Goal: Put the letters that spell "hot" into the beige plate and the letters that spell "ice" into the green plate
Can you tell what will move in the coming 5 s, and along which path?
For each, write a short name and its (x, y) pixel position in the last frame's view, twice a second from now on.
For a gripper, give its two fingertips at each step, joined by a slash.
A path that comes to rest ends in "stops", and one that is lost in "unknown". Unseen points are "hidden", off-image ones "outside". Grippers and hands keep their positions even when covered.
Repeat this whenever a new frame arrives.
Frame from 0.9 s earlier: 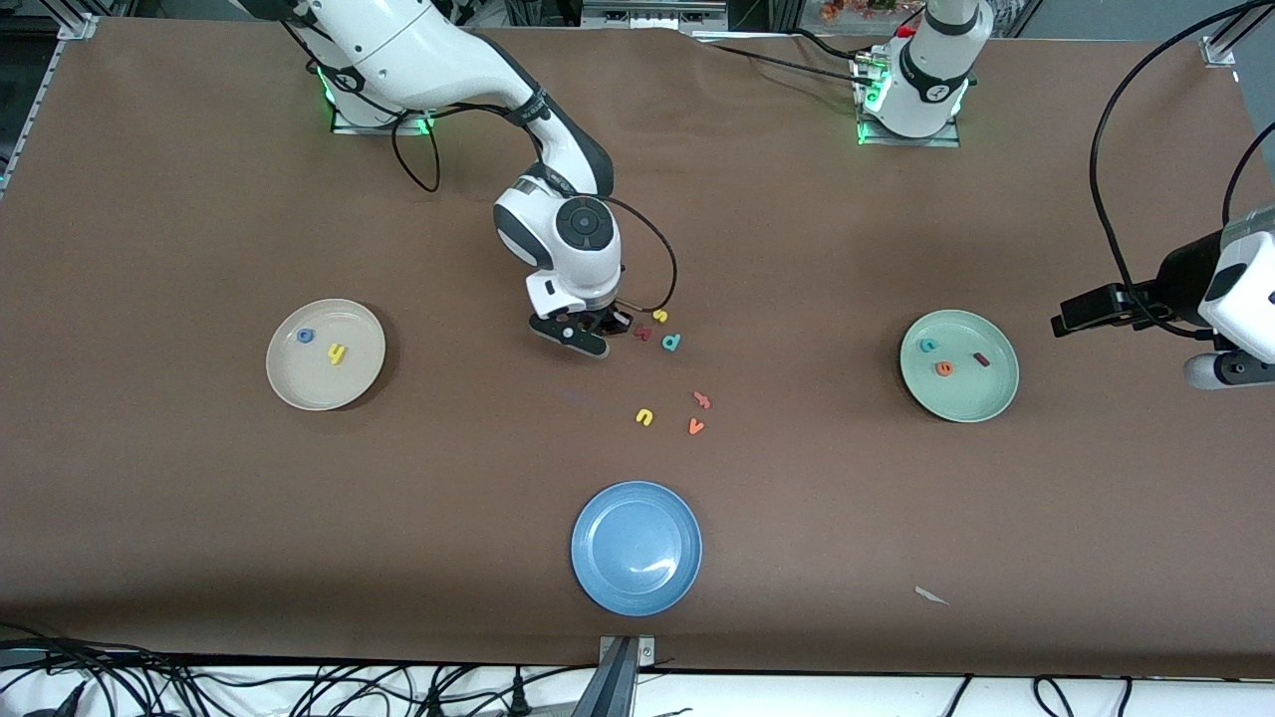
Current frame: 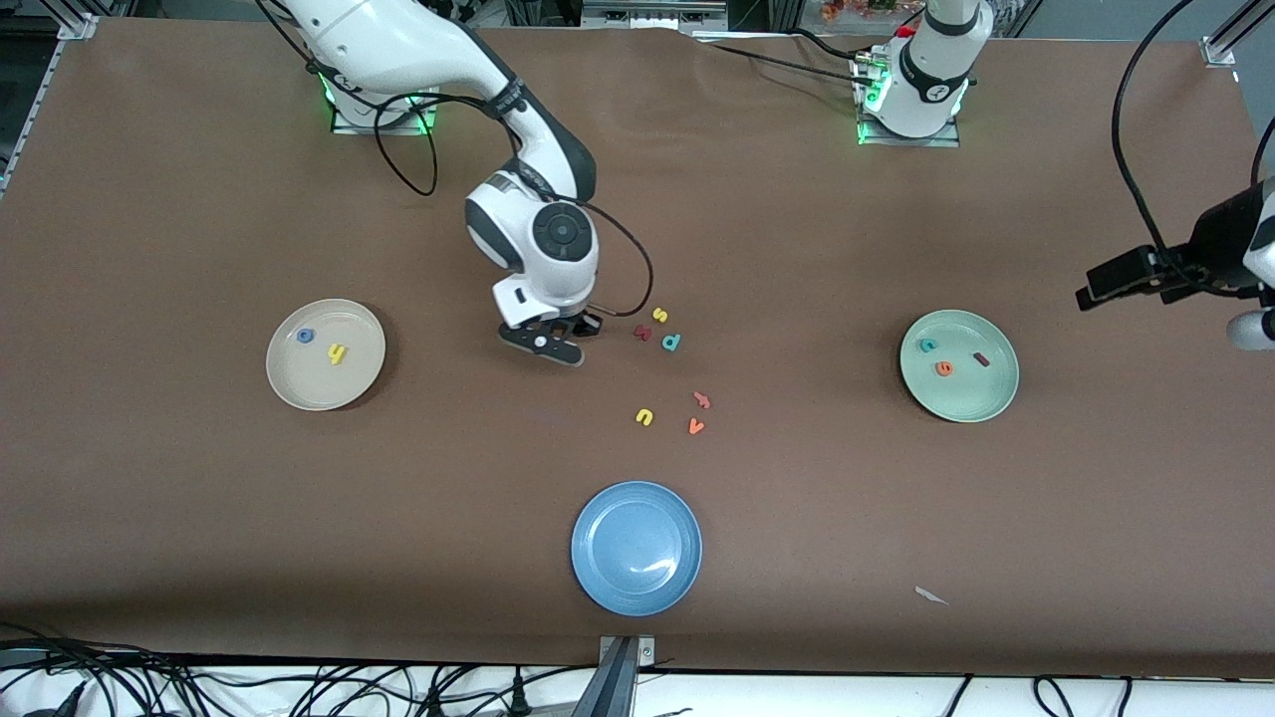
robot's left gripper: (1080, 302)/(1156, 296) (1081, 285)/(1158, 279) (1079, 281)/(1156, 276) (1077, 266)/(1154, 261) (1064, 260)/(1142, 257) (1056, 244)/(1136, 243) (1056, 243)/(1137, 243) (1056, 242)/(1137, 242) (1050, 250)/(1129, 249) (1037, 301)/(1111, 297) (1032, 311)/(1105, 305)
robot's right gripper: (553, 328)/(563, 331) (451, 339)/(462, 341) (347, 334)/(358, 333) (328, 332)/(353, 328) (309, 334)/(366, 325) (275, 320)/(339, 314) (226, 282)/(297, 279) (203, 283)/(276, 275) stops

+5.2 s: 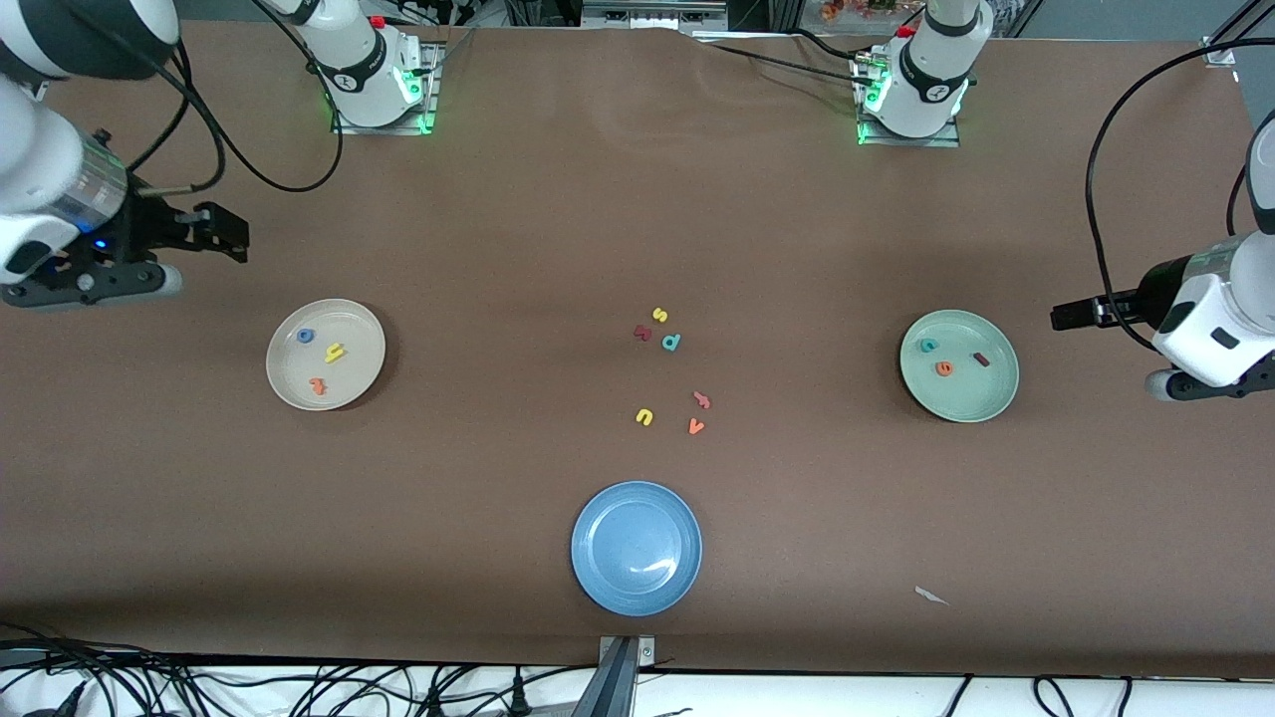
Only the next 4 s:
robot's left gripper: (1054, 319)/(1127, 309) (1085, 331)/(1156, 328) (1091, 330)/(1152, 325) (1079, 327)/(1133, 326) (1060, 334)/(1113, 335) (1054, 337)/(1111, 342) (1055, 288)/(1120, 293) (1078, 263)/(1149, 266) (1091, 252)/(1165, 254)

